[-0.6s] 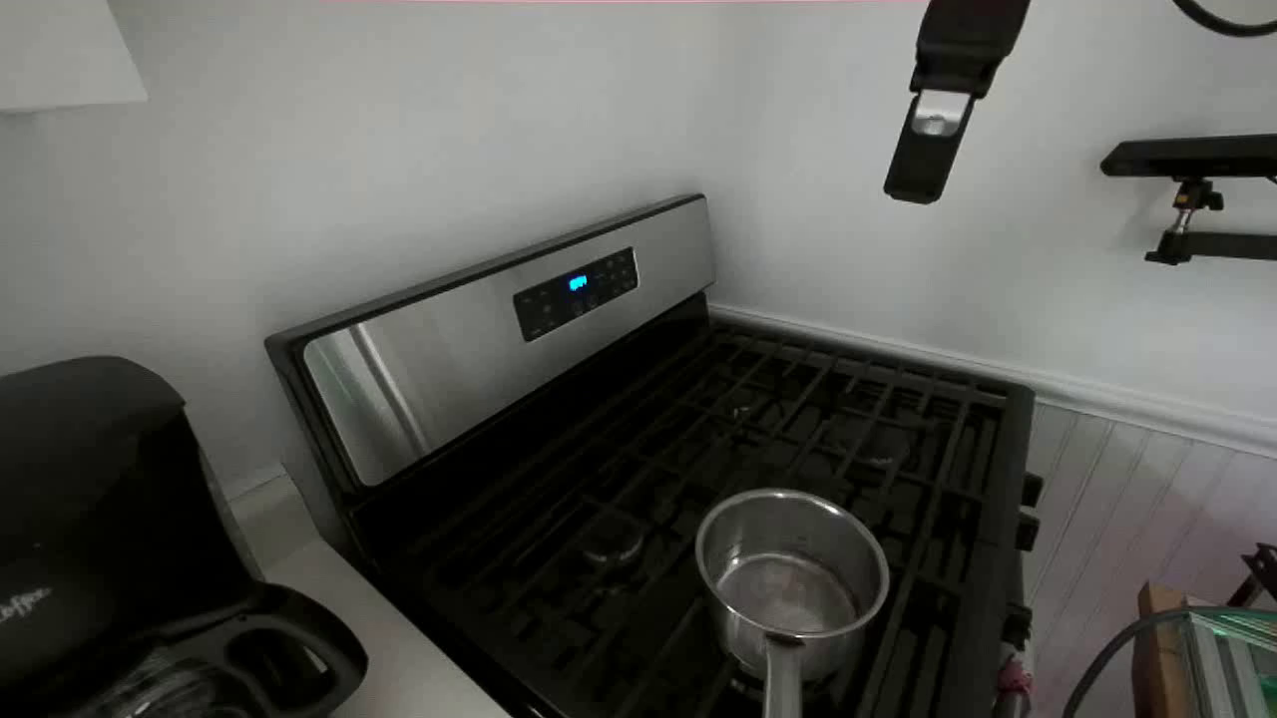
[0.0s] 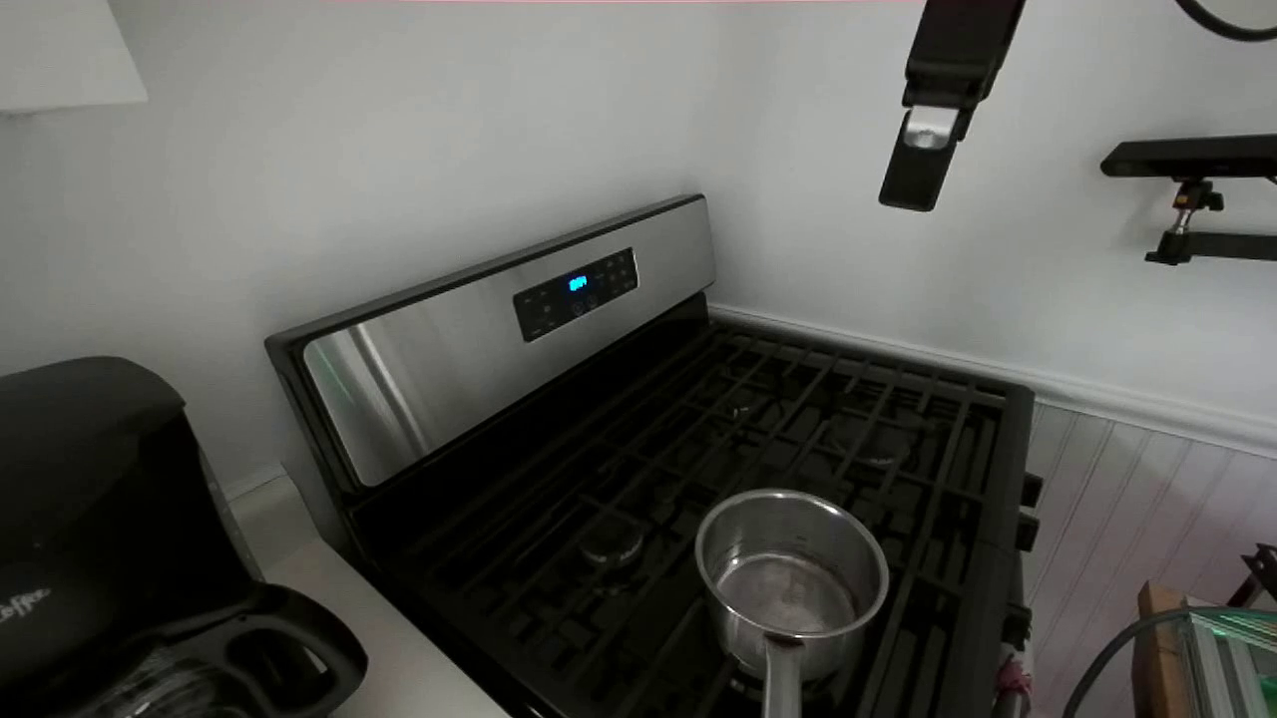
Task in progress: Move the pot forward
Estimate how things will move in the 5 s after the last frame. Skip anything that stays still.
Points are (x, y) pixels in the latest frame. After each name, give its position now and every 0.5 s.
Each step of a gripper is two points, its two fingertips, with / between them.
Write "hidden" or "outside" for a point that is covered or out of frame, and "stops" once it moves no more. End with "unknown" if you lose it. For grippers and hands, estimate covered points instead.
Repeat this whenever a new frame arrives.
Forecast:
gripper: (912, 203)/(900, 203) (931, 294)/(891, 317) (904, 344)/(863, 379) (895, 361)/(857, 399) (868, 400)/(839, 448) (849, 452)/(825, 506) (830, 478)/(807, 534) (820, 510)/(804, 547) (813, 525)/(806, 542) stops

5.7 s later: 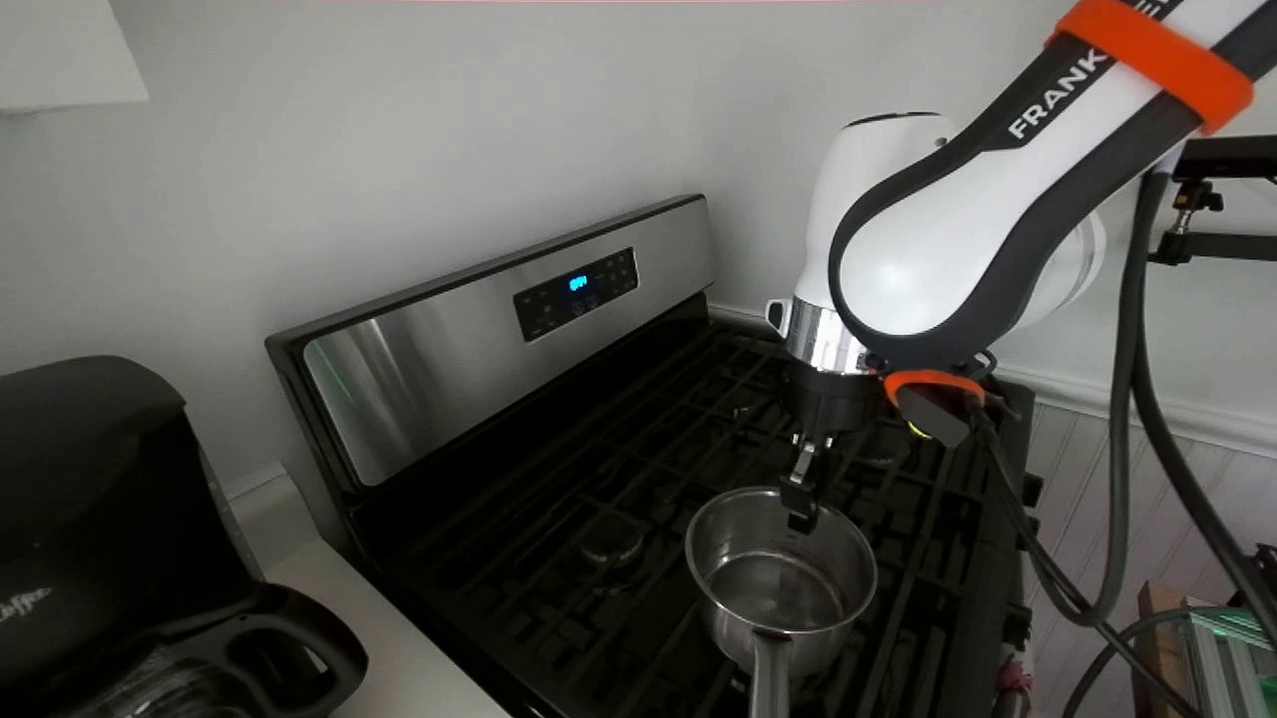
stainless steel saucepan: (780, 590) (710, 545) (650, 519) (612, 506) stops
gripper: (802, 526)/(800, 529) (751, 483)/(748, 486) (704, 462)/(701, 464) (677, 459)/(673, 461) (676, 462)/(672, 464) (681, 464)/(677, 466) (685, 464)/(680, 466) (698, 444)/(662, 456) (717, 396)/(657, 414) (753, 356)/(698, 382) (765, 339)/(712, 370)

